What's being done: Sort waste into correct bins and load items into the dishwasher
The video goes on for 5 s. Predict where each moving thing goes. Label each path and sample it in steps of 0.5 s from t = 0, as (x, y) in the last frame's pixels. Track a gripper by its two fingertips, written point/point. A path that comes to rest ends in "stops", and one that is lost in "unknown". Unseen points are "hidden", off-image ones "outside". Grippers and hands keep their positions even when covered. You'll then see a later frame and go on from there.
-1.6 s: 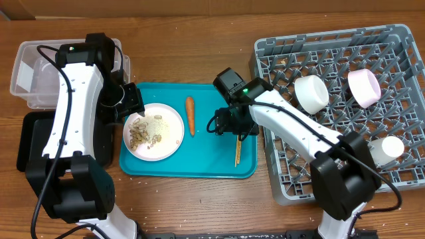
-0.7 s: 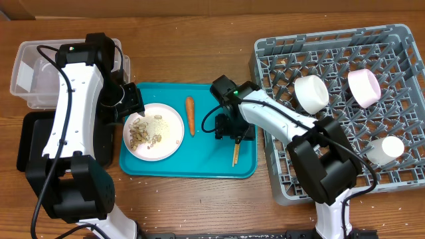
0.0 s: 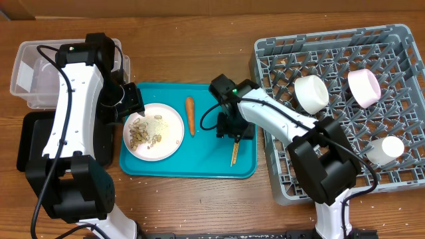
wooden chopstick: (237, 129) (235, 129) (233, 129) (232, 129) (232, 129) (232, 129) (231, 129) (230, 129) (236, 127) (268, 115) (282, 121)
robot's right gripper: (225, 135)/(243, 137) (221, 124)/(238, 126) (224, 134)/(241, 135) (224, 128)/(241, 129) (219, 127)/(237, 128) (220, 133)/(238, 134) (216, 132)/(233, 134) (228, 138)/(231, 138) (234, 142)/(234, 142) (275, 113)/(275, 113) (286, 131)/(287, 130)

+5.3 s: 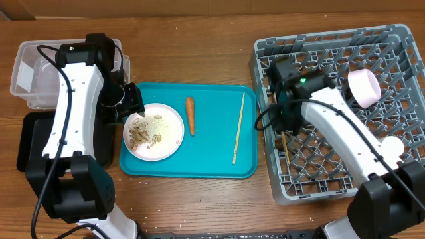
wooden chopstick: (238, 128) (238, 128) (238, 128) (236, 128) (236, 131) (255, 114) (280, 107) (281, 117) stops
robot's left gripper: (124, 123)/(144, 116) (125, 123)/(144, 115) (124, 123)/(144, 115) (124, 123)/(144, 115) (125, 123)/(144, 115) (124, 123)/(144, 115) (124, 123)/(144, 115) (124, 123)/(144, 116) (130, 119)/(149, 111) (185, 101)/(210, 99) (186, 109)/(209, 104)
robot's right gripper: (280, 125)/(292, 122) (244, 96)/(261, 93) (232, 131)/(246, 130) (230, 136)/(237, 136) (237, 139)/(237, 139) (250, 126)/(250, 126) (291, 111)/(291, 111) (282, 125)/(288, 123) (259, 96)/(293, 91) (268, 106)/(301, 104) (281, 108)/(317, 108)

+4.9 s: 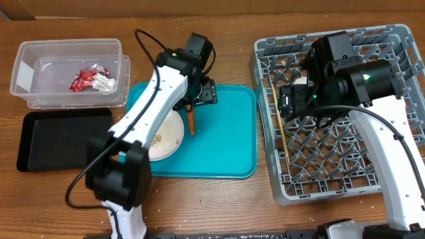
orange carrot: (191, 116) (192, 116) (194, 116) (195, 116) (184, 108) (158, 103) (124, 118) (87, 132) (66, 142) (71, 146) (71, 145)
robot's left gripper: (185, 105)/(209, 100) (186, 119)/(208, 114) (191, 118)/(202, 116) (193, 121)/(198, 120) (185, 114)/(189, 113) (154, 107)/(159, 106) (117, 121)/(122, 119) (83, 142)/(86, 138) (66, 141)/(70, 135) (70, 154)/(81, 139) (85, 115)/(99, 102)

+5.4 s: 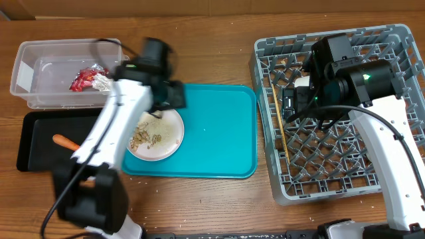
pale pink plate: (153, 132) (153, 132) (153, 132) (153, 132) (153, 132) (152, 135) (151, 138) (148, 143) (145, 148) (143, 140) (129, 134)
rice and peanut scraps: (148, 132) (148, 132) (148, 132) (148, 132) (148, 132) (147, 135) (146, 139) (143, 144) (140, 149) (138, 142) (124, 136)
robot's left gripper: (164, 107)/(183, 103) (184, 126)/(202, 124) (180, 128)/(198, 126) (180, 130)/(199, 127) (179, 135)/(192, 134) (179, 138)/(183, 138) (179, 138)/(179, 138) (177, 142)/(177, 142) (174, 148)/(174, 148) (172, 138)/(172, 138) (170, 127)/(170, 127)

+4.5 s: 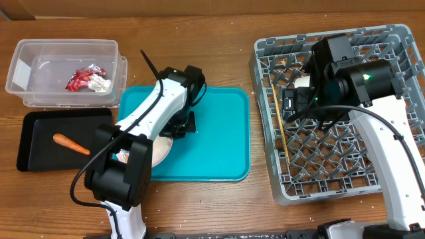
pale pink plate: (143, 140) (129, 134) (114, 127) (96, 129) (90, 126) (91, 121) (92, 117) (91, 116) (91, 116) (92, 115) (135, 111)
rice and peanut scraps: (138, 142) (124, 136) (110, 129) (91, 131) (89, 139) (90, 142) stops
robot's left gripper: (172, 138)/(172, 138) (170, 127)/(170, 127) (147, 119)/(147, 119) (125, 116)/(125, 116) (110, 111)/(110, 111) (97, 106)/(97, 105) (90, 103)/(90, 102) (87, 102)/(87, 102) (87, 102)/(87, 102) (88, 100)/(88, 100) (126, 93)/(126, 93)

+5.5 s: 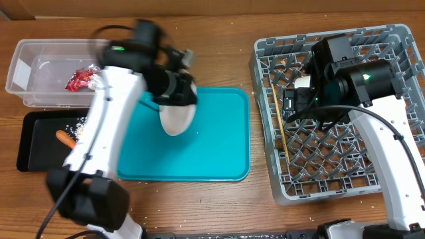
pale pink plate: (178, 108) (201, 123) (200, 126) (200, 126) (200, 126) (200, 126) (197, 130) (217, 107) (280, 56) (357, 21) (379, 23)
robot's left gripper: (198, 103)/(198, 103) (229, 130)/(229, 130) (198, 129)/(213, 130) (116, 114)/(133, 107) (92, 123)/(109, 113) stops
robot's right gripper: (285, 112)/(322, 113) (285, 112)/(322, 113) (284, 111)/(322, 112) (247, 78)/(277, 78) (205, 120)/(236, 114) (211, 131)/(240, 126) (226, 132)/(230, 132) (240, 125)/(240, 125) (319, 61)/(319, 61) (397, 51)/(397, 51) (381, 56)/(381, 56)

